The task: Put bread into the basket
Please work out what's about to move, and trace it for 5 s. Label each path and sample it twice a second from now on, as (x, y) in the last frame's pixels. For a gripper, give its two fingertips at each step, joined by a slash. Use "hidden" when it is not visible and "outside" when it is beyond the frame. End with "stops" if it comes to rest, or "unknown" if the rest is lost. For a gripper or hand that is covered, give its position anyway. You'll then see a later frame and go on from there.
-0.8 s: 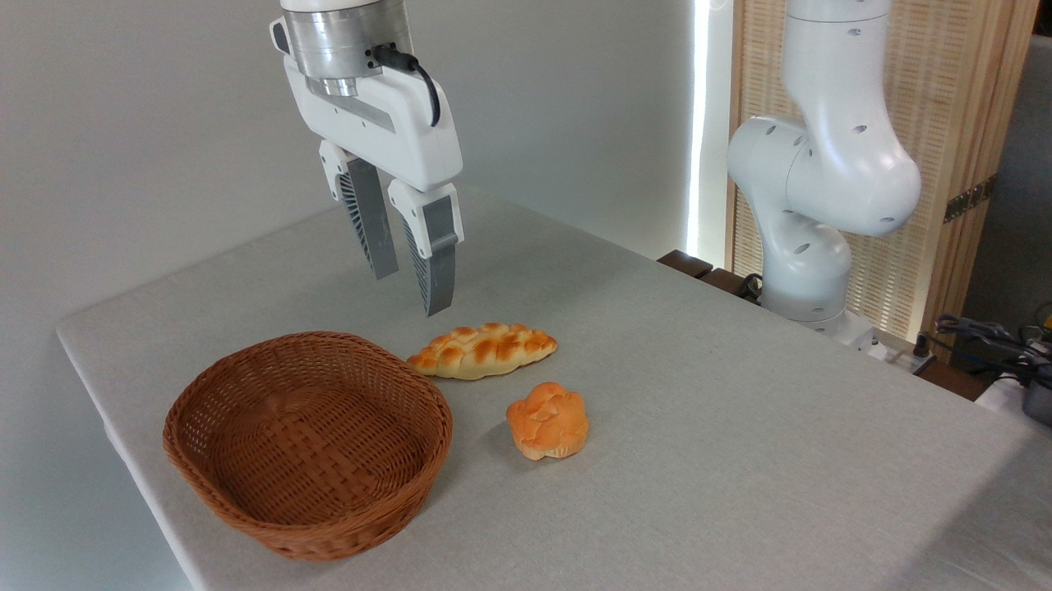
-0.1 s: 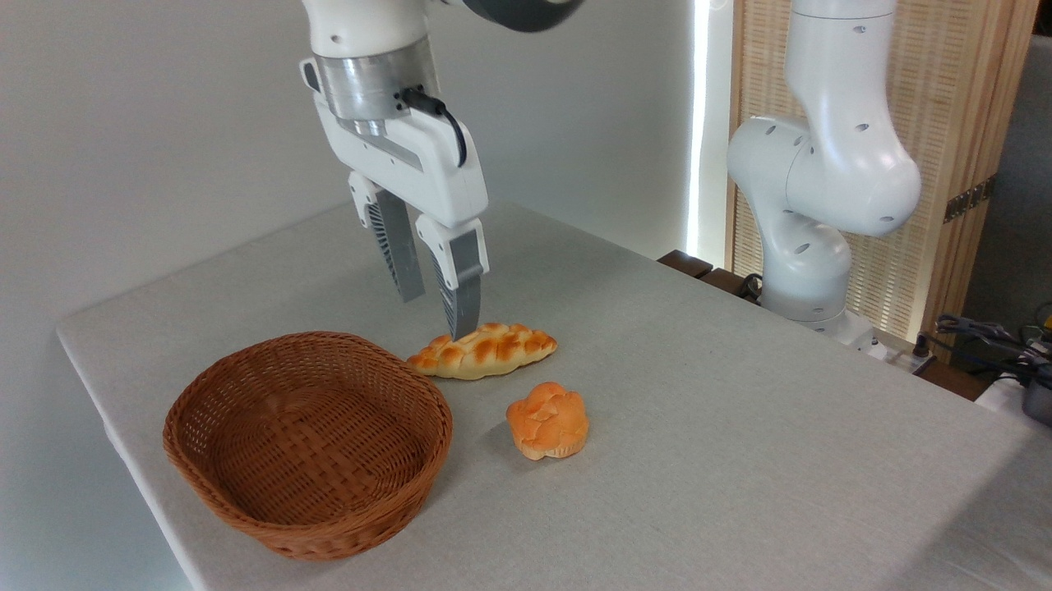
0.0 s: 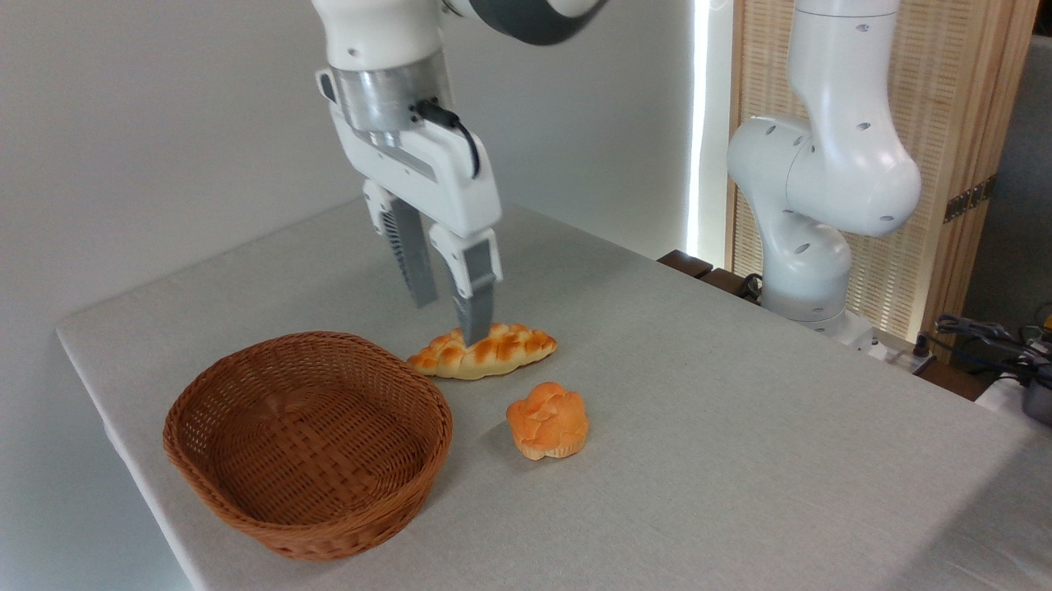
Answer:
round orange bread bun: (547, 420) (547, 420) (546, 415) (549, 420) (523, 363) (373, 394) (357, 413) (340, 432) (330, 443) stops
robot gripper: (426, 302)/(477, 341) (515, 374)/(561, 420) (533, 405)/(574, 451) (542, 419)/(567, 440) (515, 358)/(539, 379) (367, 389)/(390, 414) (352, 393)/(378, 429) (337, 398)/(366, 445) (338, 352)/(374, 404) (360, 277)/(410, 323) (373, 274)/(429, 315)

